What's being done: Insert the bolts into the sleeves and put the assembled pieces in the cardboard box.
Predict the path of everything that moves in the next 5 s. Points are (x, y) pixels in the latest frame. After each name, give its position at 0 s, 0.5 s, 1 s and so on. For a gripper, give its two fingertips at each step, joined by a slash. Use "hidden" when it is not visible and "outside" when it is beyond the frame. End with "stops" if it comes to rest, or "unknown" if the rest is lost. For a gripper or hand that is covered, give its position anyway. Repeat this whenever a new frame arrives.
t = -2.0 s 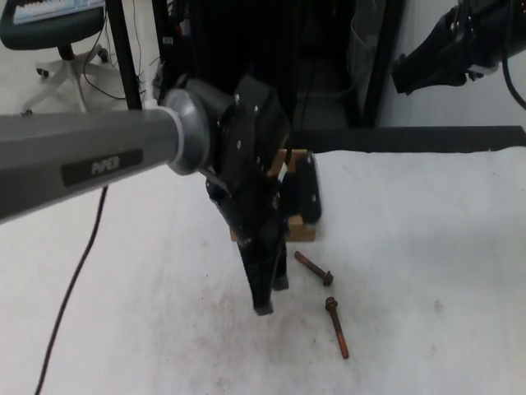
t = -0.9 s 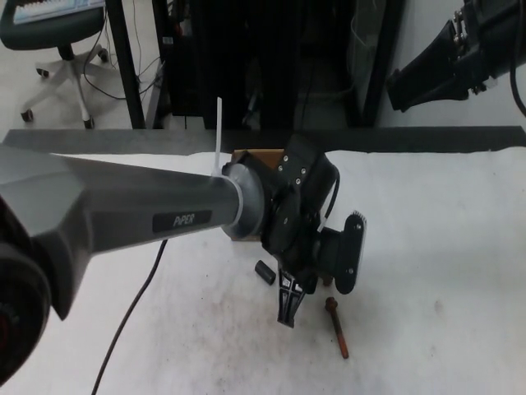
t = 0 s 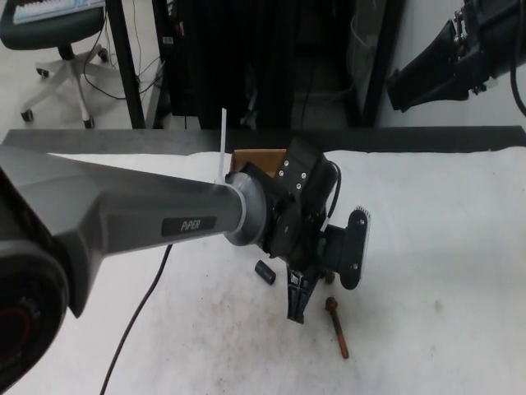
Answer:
rusty bolt: (315, 268) (315, 268) (315, 268) (315, 268) (315, 268) hidden hidden (200, 307) (188, 334) (186, 348) (186, 350)
black sleeve: (399, 86) (399, 83) (394, 79) (394, 81) (398, 96) (398, 96) (408, 75) (373, 146) (346, 223) stops
left gripper: (311, 280)/(318, 265) (311, 272)/(315, 262) (321, 276)/(325, 260) (321, 283)/(326, 265) (322, 288)/(327, 272) (318, 264)/(321, 255) (292, 195)/(288, 186) (223, 304)/(218, 294) (208, 337)/(205, 325) (202, 358)/(200, 341) (196, 365)/(196, 340)
right gripper: (393, 100)/(398, 84) (391, 98)/(397, 81) (387, 93)/(393, 77) (387, 95)/(392, 80) (392, 111)/(396, 94) (392, 111)/(396, 94) (401, 89)/(407, 73) (366, 157)/(373, 143) (338, 234)/(347, 219) stops

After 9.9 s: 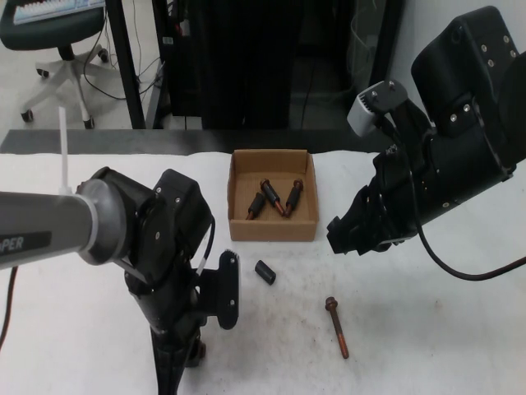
rusty bolt: (182, 350) (178, 349) (175, 357) (177, 360) (176, 366) (176, 366) (176, 366) (178, 366) (184, 363) hidden (256, 75)
black sleeve: (341, 232) (341, 232) (341, 232) (341, 232) (341, 232) (341, 232) (341, 232) (341, 232) (341, 232) (353, 136) (297, 236)
left gripper: (192, 365)/(193, 343) (187, 364)/(189, 342) (185, 373)/(186, 350) (186, 377)/(187, 354) (183, 386)/(185, 355) (181, 381)/(183, 352) (182, 388)/(185, 360) (187, 383)/(188, 361) (196, 375)/(196, 356) (236, 189)/(232, 178) (262, 59)/(257, 48)
right gripper: (333, 244)/(342, 228) (333, 244)/(342, 228) (333, 244)/(342, 228) (333, 244)/(342, 228) (333, 244)/(342, 228) (333, 244)/(342, 228) (333, 244)/(342, 228) (333, 244)/(342, 228) (333, 244)/(342, 228) (347, 143)/(351, 131) (290, 246)/(293, 230)

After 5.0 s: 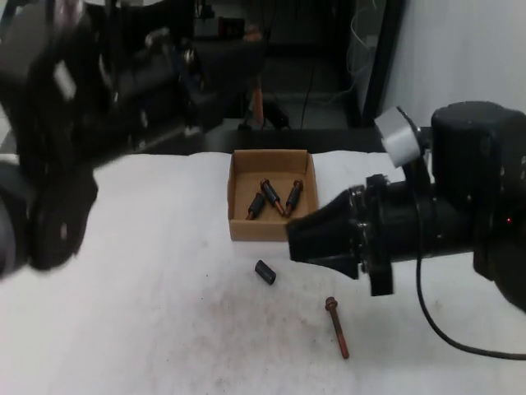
rusty bolt: (256, 75) (251, 130) (250, 123) (248, 125) (244, 136) (243, 137) (251, 147) (254, 157) (264, 158) (277, 156) (290, 154)
black sleeve: (297, 236) (280, 204) (266, 197) (258, 195) (259, 198) (258, 198) (257, 184) (256, 180) (266, 171) (277, 159) (289, 148)
left gripper: (262, 59)/(257, 48) (255, 119)/(250, 108) (254, 110)/(249, 98) (251, 112)/(246, 100) (246, 124)/(241, 111) (246, 125)/(241, 113) (254, 135)/(249, 122) (263, 151)/(249, 130) (235, 136)/(221, 116) (196, 113)/(185, 96) (158, 90)/(150, 76)
right gripper: (290, 246)/(293, 230) (274, 214)/(276, 198) (260, 209)/(262, 193) (252, 208)/(254, 191) (253, 211)/(255, 194) (252, 211)/(254, 194) (250, 194)/(253, 178) (249, 190)/(252, 175) (258, 180)/(262, 166) (270, 167)/(275, 155) (281, 154)/(288, 143)

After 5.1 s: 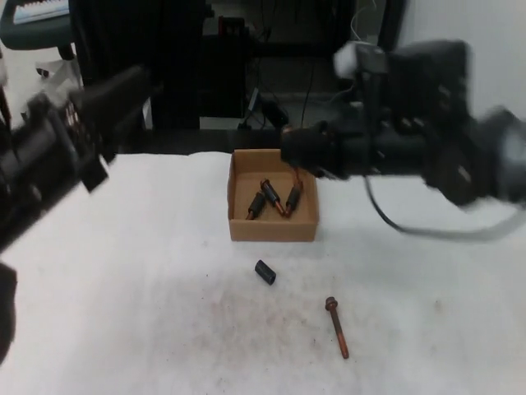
rusty bolt: (293, 154) (270, 164) (278, 183) (274, 193) stops
black sleeve: (291, 146) (268, 156) (274, 174) (272, 192) stops
bolt with black sleeve: (256, 207) (256, 207) (256, 207) (241, 203) stops
bolt with black sleeve: (273, 197) (273, 197) (273, 197) (261, 202) stops
left gripper: (150, 86)/(143, 72) (159, 214)/(154, 200) (159, 217)/(154, 203) (160, 219)/(155, 205) stops
right gripper: (284, 151)/(290, 141) (262, 158)/(274, 153) (268, 175)/(280, 170) (273, 174)/(293, 166) (309, 188)/(327, 179) (321, 278)/(339, 267) (325, 318)/(342, 308) (326, 325)/(344, 314) (327, 331)/(345, 320) (328, 332)/(346, 322) (334, 326)/(345, 319)

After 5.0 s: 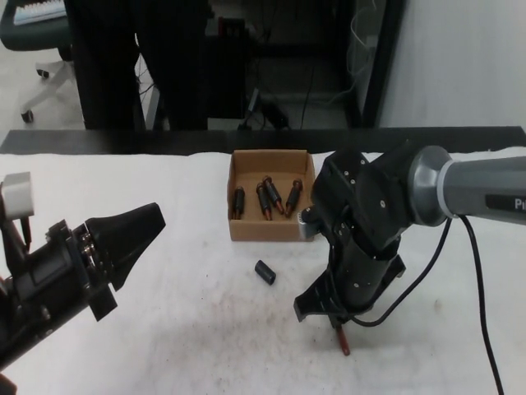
rusty bolt: (338, 325) (334, 326) (332, 327) (333, 325) (316, 307) (289, 192) (309, 102) (364, 69) (385, 70) (382, 93) (381, 97)
left gripper: (163, 222)/(157, 208) (163, 222)/(157, 208) (163, 223)/(157, 209) (164, 224)/(158, 210) (164, 225)/(159, 211) (170, 237)/(165, 224) (213, 252)/(216, 232) (232, 270)/(241, 248) (240, 279)/(251, 259) (262, 278)/(275, 260) (264, 278)/(278, 264)
right gripper: (334, 326)/(345, 319) (331, 324)/(342, 318) (324, 331)/(340, 322) (323, 328)/(337, 320) (308, 304)/(319, 299) (278, 183)/(287, 175) (299, 89)/(305, 79) (358, 54)/(362, 43) (380, 54)/(383, 44) (377, 78)/(380, 67) (376, 82)/(379, 72)

